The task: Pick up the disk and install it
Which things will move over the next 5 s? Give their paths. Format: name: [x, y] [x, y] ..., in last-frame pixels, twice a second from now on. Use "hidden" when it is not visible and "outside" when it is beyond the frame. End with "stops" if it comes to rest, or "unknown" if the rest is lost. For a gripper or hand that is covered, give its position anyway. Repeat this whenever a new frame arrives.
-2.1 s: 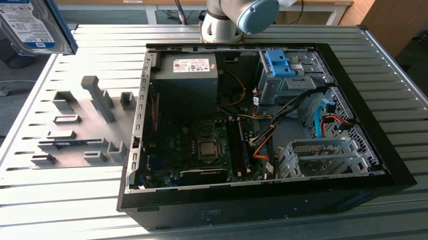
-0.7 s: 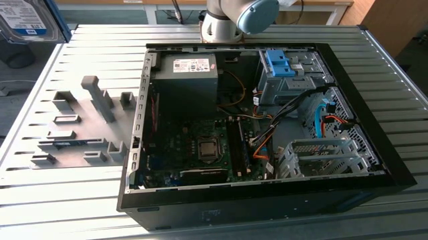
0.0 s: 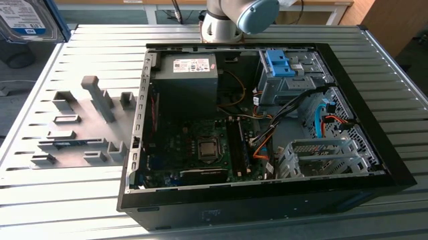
hard disk in blue caddy: [30, 18] [30, 20] [29, 21] [31, 21] [32, 21] [33, 21] [35, 21] [36, 21] [39, 21] [42, 21] [45, 21]

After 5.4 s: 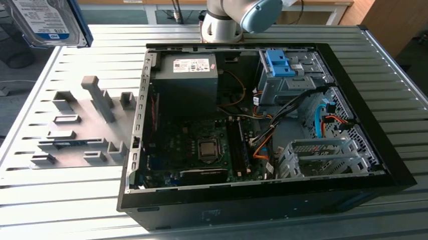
hard disk in blue caddy: [47, 21] [48, 21] [50, 21] [51, 21] [53, 21] [54, 21] [56, 21] [56, 21] stops

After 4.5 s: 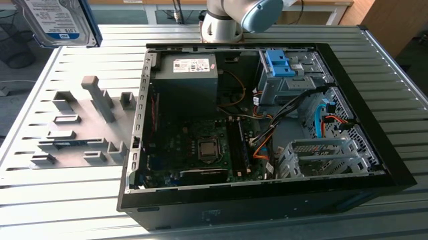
hard disk in blue caddy: [58, 21] [59, 21] [60, 21] [61, 21] [62, 21] [64, 21] [65, 21] [67, 21] [68, 21] stops

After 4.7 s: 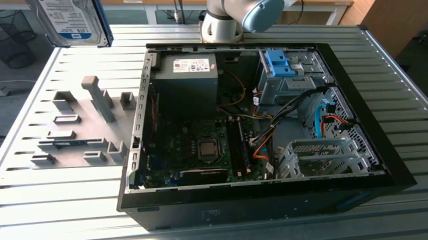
hard disk in blue caddy: [70, 21] [72, 21] [73, 21] [76, 21] [77, 21] [79, 21] [81, 21] [83, 21] [84, 21] [87, 21] [89, 21]

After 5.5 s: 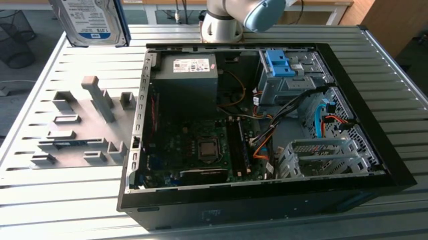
hard disk in blue caddy: [90, 21] [93, 21] [96, 21] [100, 21] [103, 21] [105, 21] [105, 22] [106, 22] [106, 23] [110, 23] [116, 23]

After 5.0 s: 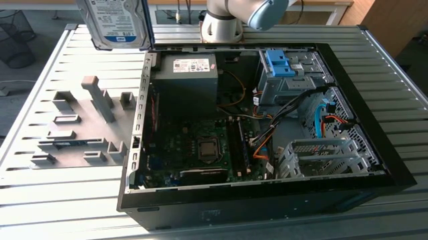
hard disk in blue caddy: [116, 23] [121, 23] [127, 23] [132, 23] [133, 23] [135, 23] [138, 23] [141, 23] [143, 23] [147, 23] [150, 23]

